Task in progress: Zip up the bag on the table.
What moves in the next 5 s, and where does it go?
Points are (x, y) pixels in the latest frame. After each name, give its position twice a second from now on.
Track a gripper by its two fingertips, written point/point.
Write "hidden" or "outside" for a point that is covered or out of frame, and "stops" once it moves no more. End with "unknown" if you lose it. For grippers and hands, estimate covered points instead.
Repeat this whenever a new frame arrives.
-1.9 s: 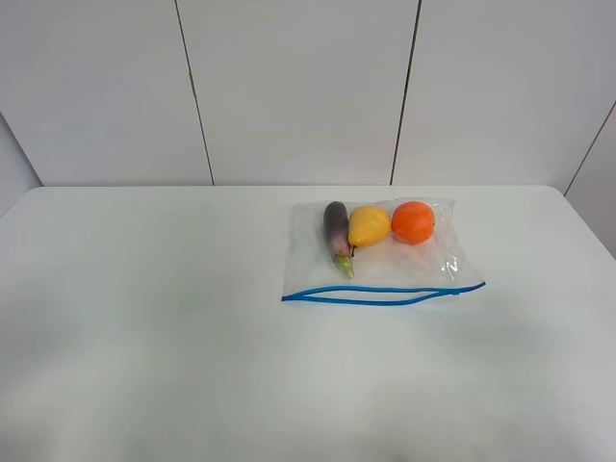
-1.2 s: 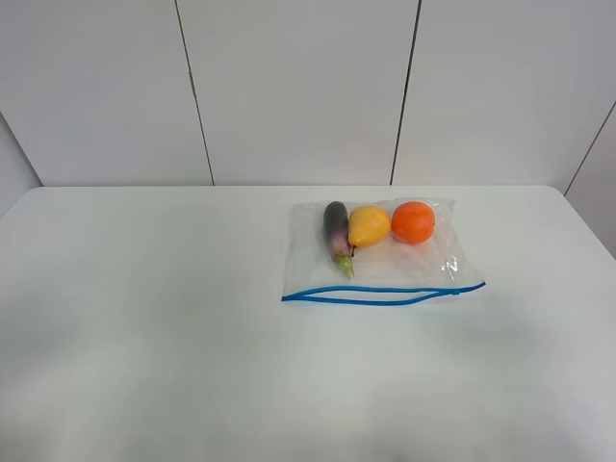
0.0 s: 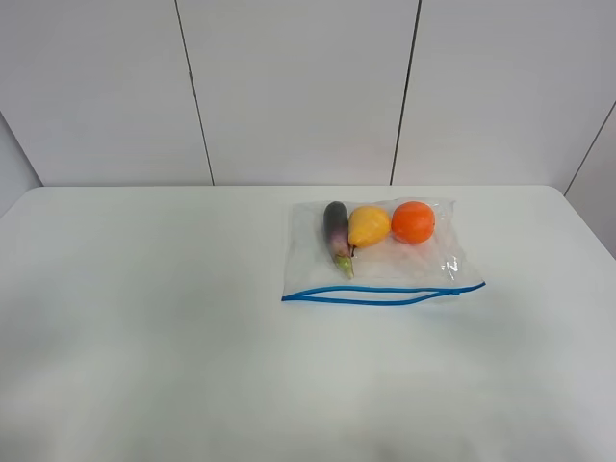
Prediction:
right gripper: outside outside (575, 214)/(600, 235) (534, 222)/(560, 239) (527, 259)/(556, 268) (495, 290)/(550, 302) (458, 264)/(504, 285) (454, 266)/(493, 293) (455, 270)/(486, 295) (463, 276)/(480, 290) (467, 279)/(470, 283)

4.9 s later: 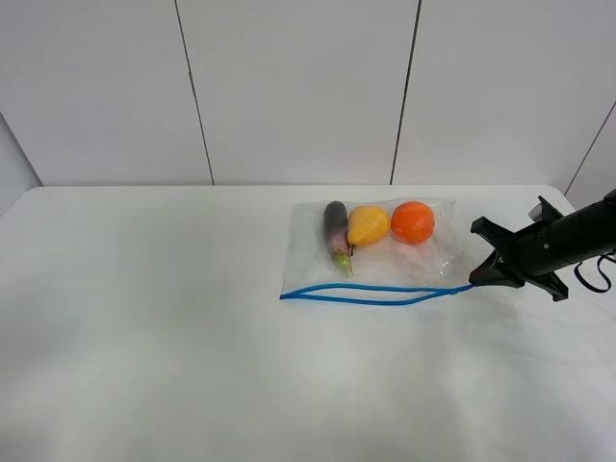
clear zip bag with produce: (374, 251) (371, 248) (370, 232) (371, 226) (369, 223) stops
left gripper: outside outside outside outside outside outside outside (36, 144)/(35, 162) (168, 180)/(163, 200) (235, 190)/(268, 229) (298, 195)/(350, 238)
right gripper: (470, 280)/(473, 284) (459, 272)/(462, 276) (460, 226)/(463, 231) (463, 213)/(466, 218) stops

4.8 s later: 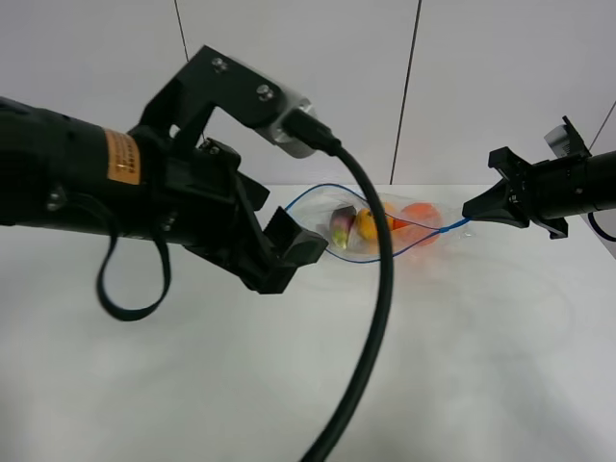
left gripper: (267, 193)/(325, 244) (346, 198)/(386, 228) (395, 205)/(424, 225) (419, 216)/(442, 235) (426, 216)/(447, 233) (426, 217)/(449, 235) (435, 209)/(453, 226) (433, 210)/(450, 226) (426, 218)/(442, 233) (424, 218)/(440, 233) (429, 211)/(444, 226)
right gripper: (463, 213)/(466, 218) (462, 213)/(465, 218) (461, 214)/(464, 218) (459, 213)/(462, 218) (453, 207)/(456, 212) (451, 204)/(454, 209) stops

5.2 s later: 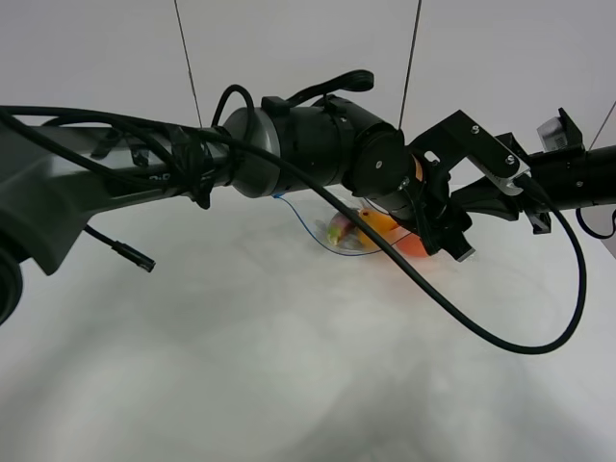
left gripper: (431, 209)/(446, 223) (432, 213)/(441, 222) (432, 216)/(437, 221) (429, 220)/(433, 223) (426, 221)/(429, 224) (423, 221)/(425, 224) (413, 218)/(416, 221) (387, 211)/(390, 213) (357, 199)/(360, 202) (329, 187)/(332, 190) (302, 175)/(305, 177)

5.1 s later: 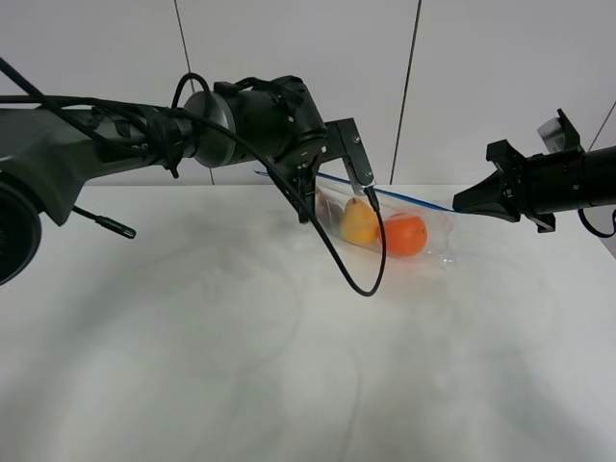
left gripper: (297, 173)/(300, 175) (285, 168)/(288, 170) (279, 166)/(282, 168) (275, 164)/(278, 166) (271, 163)/(274, 165) (261, 162)/(273, 166) (226, 160)/(252, 167) (173, 149)/(207, 154) (137, 138)/(171, 142) (111, 132)/(141, 135) (89, 130)/(116, 132)
right gripper: (453, 206)/(455, 211) (453, 208)/(456, 213) (455, 210)/(458, 215) (456, 211)/(459, 216) (457, 212)/(460, 217) (460, 215)/(463, 220) (462, 217)/(464, 222) (463, 219)/(465, 224) (464, 221)/(467, 226) stops

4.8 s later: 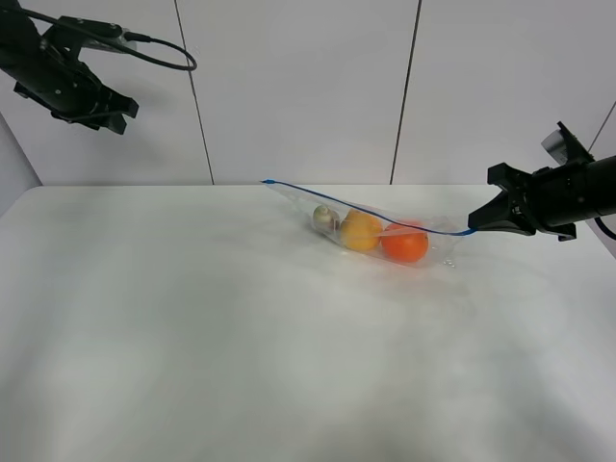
left gripper: (96, 128)/(123, 131) (77, 132)/(104, 135) (68, 127)/(95, 131) (48, 104)/(77, 108) (16, 89)/(30, 106) outside outside outside outside outside outside

